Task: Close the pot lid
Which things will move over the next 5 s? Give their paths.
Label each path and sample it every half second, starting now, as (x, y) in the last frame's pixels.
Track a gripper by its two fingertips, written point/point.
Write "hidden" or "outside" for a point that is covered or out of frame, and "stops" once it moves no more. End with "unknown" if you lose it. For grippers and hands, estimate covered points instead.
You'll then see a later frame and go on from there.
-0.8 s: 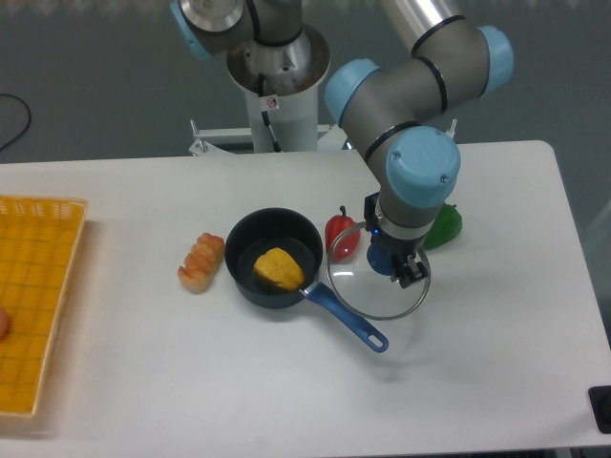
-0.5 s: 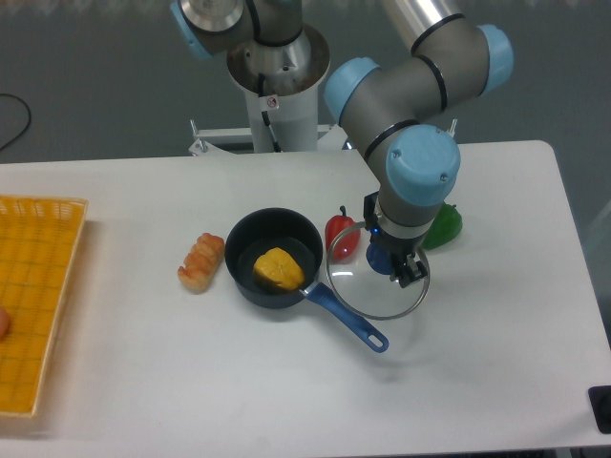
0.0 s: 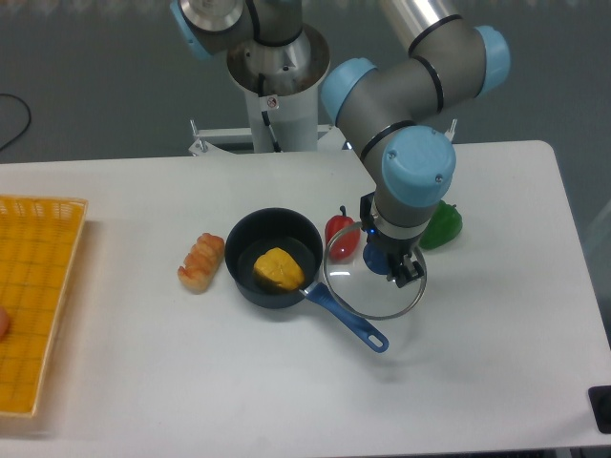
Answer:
glass pot lid with blue knob: (374, 271) (341, 271) (308, 263) (282, 256) (279, 255) stops
gripper: (392, 275)/(375, 245) (357, 276)/(340, 247) (323, 259)/(308, 230) (288, 259)/(274, 230) stops

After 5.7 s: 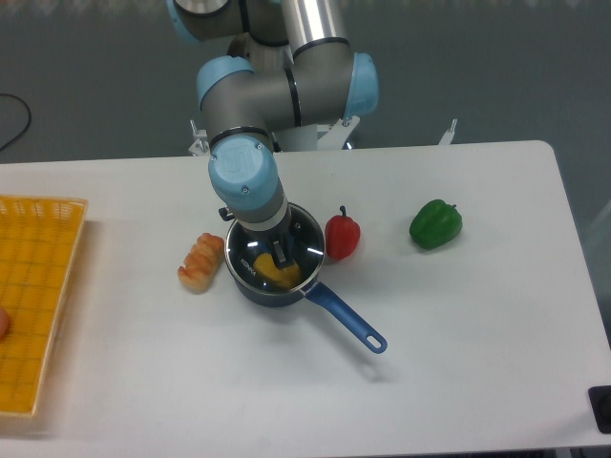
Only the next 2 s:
gripper: (283, 255)/(272, 225) (283, 255)/(272, 225) (283, 259)/(270, 223) (281, 260)/(268, 223) (291, 270)/(272, 223)

